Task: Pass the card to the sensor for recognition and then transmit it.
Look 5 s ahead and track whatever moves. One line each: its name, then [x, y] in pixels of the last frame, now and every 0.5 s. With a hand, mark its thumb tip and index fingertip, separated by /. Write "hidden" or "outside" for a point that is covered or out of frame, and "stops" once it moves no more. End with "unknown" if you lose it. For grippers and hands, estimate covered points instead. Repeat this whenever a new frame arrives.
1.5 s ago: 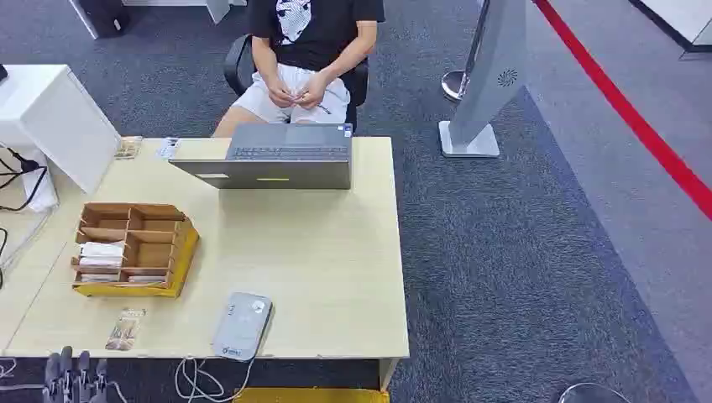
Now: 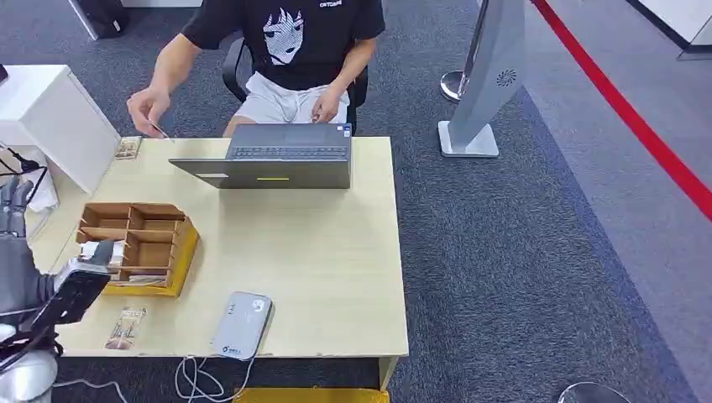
white ID card: [161, 132] [114, 135] [67, 138] [47, 153] [97, 219] [148, 286] [187, 316] [219, 323] [209, 301] [152, 241] [104, 184]
gray robot hand: [107, 243]/[30, 181] [74, 207]/[27, 164] [42, 172]/[23, 147] [34, 163]/[31, 150] [92, 221]/[84, 212] [150, 279]/[137, 273] [188, 311]/[176, 306] [213, 328]/[206, 319] [200, 309]/[195, 301] [143, 249]/[136, 243] [91, 194]/[86, 185]
human hand on the left: [152, 124]/[158, 136] [113, 126]/[112, 134] [75, 128]/[66, 132] [68, 125]/[55, 128] [155, 110]/[144, 114] [242, 95]/[233, 100] [277, 92]/[269, 98] [276, 97]/[271, 104] [269, 95]/[265, 103] [252, 86]/[247, 95] [145, 130]/[153, 155]
human hand on the right: [315, 114]/[316, 122] [318, 114]/[322, 123] [322, 115]/[329, 124] [322, 116]/[331, 125] [319, 117]/[326, 126] [316, 118]/[321, 127] [313, 118]/[318, 127] [309, 118]/[316, 127] [307, 121]/[314, 130] [305, 128]/[311, 137] [308, 132]/[313, 142]

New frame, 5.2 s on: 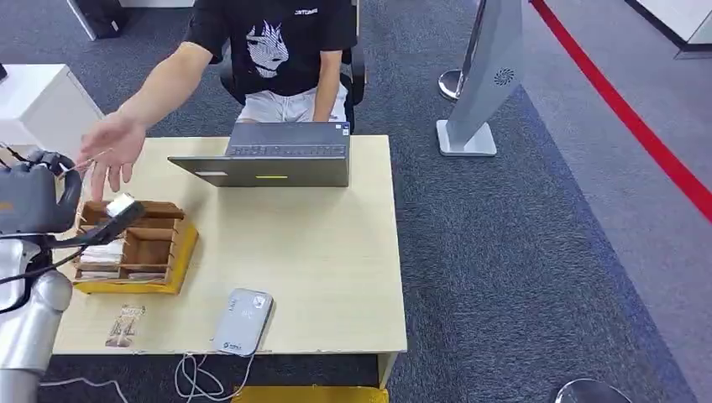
white ID card: [87, 163] [117, 154] [148, 146] stops
beige patterned card: [146, 277] [146, 277] [146, 277] [146, 277] [146, 277] [146, 277] [146, 277] [146, 277] [146, 277] [131, 260] [107, 232]
gray robot hand: [72, 174]/[69, 163] [95, 193]/[70, 155] [118, 212]/[70, 147] [146, 260]/[118, 195] [175, 308]/[165, 242] [143, 299]/[128, 235] [132, 301]/[119, 238] [138, 303]/[135, 240] [147, 296]/[147, 252] [136, 271]/[135, 245] [113, 237]/[112, 222]
human hand on the left: [79, 161]/[96, 197] [116, 151]/[121, 168] [154, 140]/[146, 139] [219, 130]/[215, 136] [285, 119]/[284, 132] [298, 119]/[297, 134] [298, 118]/[297, 132] [298, 119]/[296, 134] [296, 120]/[294, 136] [293, 121]/[292, 137] [289, 122]/[289, 138]
human hand on the right: [310, 134]/[316, 144] [305, 132]/[310, 143] [299, 131]/[304, 143] [290, 124]/[290, 137] [280, 117]/[276, 131] [277, 117]/[273, 132] [277, 116]/[273, 131] [276, 118]/[273, 134] stops

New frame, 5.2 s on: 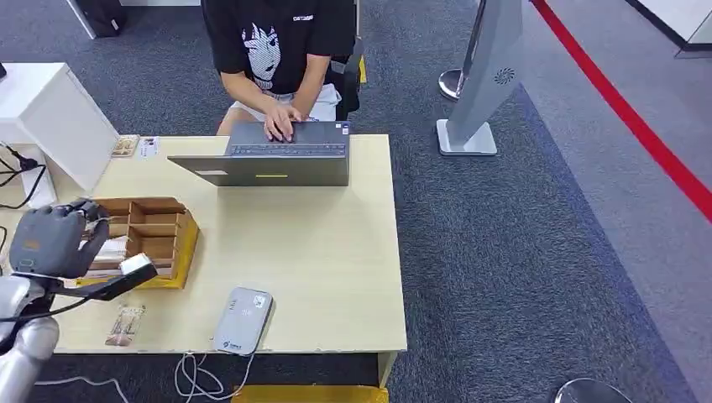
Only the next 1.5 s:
beige patterned card: [98, 220] [77, 186] [86, 150] [118, 127]
gray robot hand: [103, 224]/[102, 213] [81, 190]/[79, 176] [76, 183]/[58, 148] [88, 204]/[48, 137]
human hand on the left: [288, 122]/[288, 139] [146, 143]/[148, 160] [84, 141]/[84, 155] [119, 120]/[112, 129]
human hand on the right: [275, 121]/[270, 139] [280, 128]/[280, 141] [284, 131]/[286, 143] [284, 131]/[286, 143]

